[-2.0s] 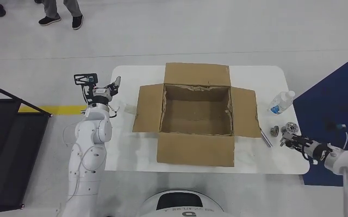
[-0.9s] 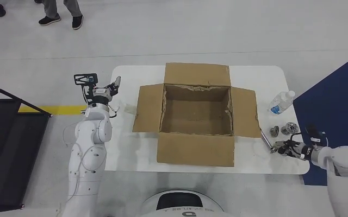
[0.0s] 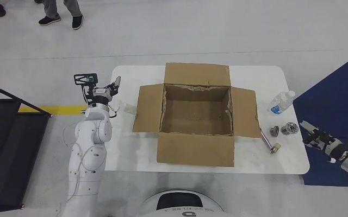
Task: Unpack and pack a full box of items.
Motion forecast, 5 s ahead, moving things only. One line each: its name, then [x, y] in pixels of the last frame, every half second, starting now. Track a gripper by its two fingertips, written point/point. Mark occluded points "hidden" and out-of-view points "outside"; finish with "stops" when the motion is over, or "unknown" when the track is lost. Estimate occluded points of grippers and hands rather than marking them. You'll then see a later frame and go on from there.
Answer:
open cardboard box: [196, 112] [196, 112] [190, 111] [183, 111] stops
robot's right gripper: [302, 121]/[307, 136] [244, 120]/[264, 120] [209, 113]/[230, 114] [201, 112]/[222, 111] [227, 107]/[250, 110] [248, 113]/[266, 121] [266, 120]/[289, 131] [262, 122]/[287, 132] [262, 126]/[286, 135] [267, 128]/[279, 132] [269, 127]/[270, 127]

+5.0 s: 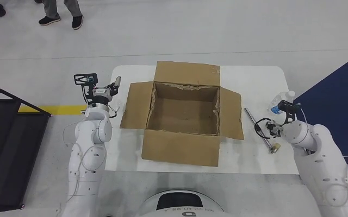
round metal flange: [271, 127] [267, 125] [269, 119] hidden hidden hidden hidden [193, 109] stops
robot's right gripper: [269, 127]/[270, 127] [265, 128]/[266, 128] [267, 123]/[267, 123] [230, 110]/[230, 110] [200, 111]/[200, 111] [200, 106]/[200, 106] [195, 111]/[201, 108] [187, 116]/[199, 109] [231, 120]/[249, 116] [268, 139]/[282, 145] [270, 142]/[280, 149]

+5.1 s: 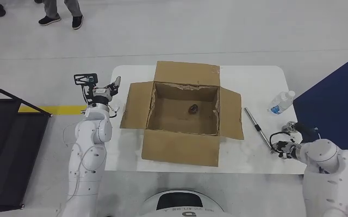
small metal fitting with yellowish cap: [275, 148] [275, 149] [275, 149] [275, 148] [274, 147] [276, 144] [277, 140] [266, 136] hidden hidden hidden
robot's right gripper: [271, 143]/[281, 151] [271, 144]/[280, 151] [279, 148]/[282, 150] [278, 149]/[279, 150] [271, 144]/[281, 151] [275, 149]/[278, 152] [284, 142]/[286, 144] [260, 133]/[263, 134] [215, 111]/[218, 109] [174, 110]/[176, 108] [174, 108]/[176, 107]

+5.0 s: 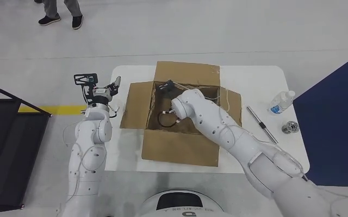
short metal cylinder: [290, 128] [290, 128] [290, 128] [290, 128] [290, 128] [290, 128] [294, 128] [305, 128] [275, 115] [231, 104] [183, 111]
robot's right gripper: [174, 108]/[176, 107] [171, 110]/[177, 107] [161, 107]/[171, 102] [211, 109]/[225, 101] [282, 119]/[298, 134] [285, 118]/[305, 142] [282, 117]/[299, 136] [297, 123]/[305, 135] [300, 111]/[307, 119] [209, 106]/[223, 98] [172, 115]/[184, 106]

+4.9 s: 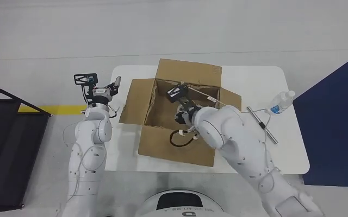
robot's right gripper: [175, 115]/[187, 106] [166, 116]/[177, 107] [163, 115]/[173, 107] [162, 113]/[173, 105] [158, 118]/[180, 102] [172, 118]/[200, 101] [238, 134]/[262, 129] [248, 122]/[265, 126] [252, 120]/[269, 125] [251, 124]/[264, 128] [248, 129]/[259, 132]

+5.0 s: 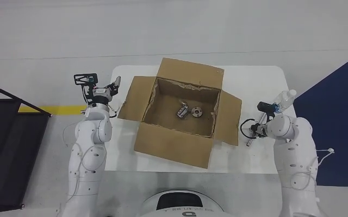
metal rod with black band: [258, 127] [258, 126] [253, 123] [244, 113] [214, 105] [184, 102] hidden hidden hidden [183, 118] [183, 118]
robot's right gripper: [248, 129]/[259, 132] [249, 129]/[259, 132] [251, 125]/[252, 125] [245, 115]/[246, 115] [211, 107]/[212, 107] [186, 109]/[186, 108] [186, 118]/[190, 112] [180, 104]/[197, 90] [264, 75]/[292, 89] [283, 83]/[307, 105] [277, 83]/[301, 104]

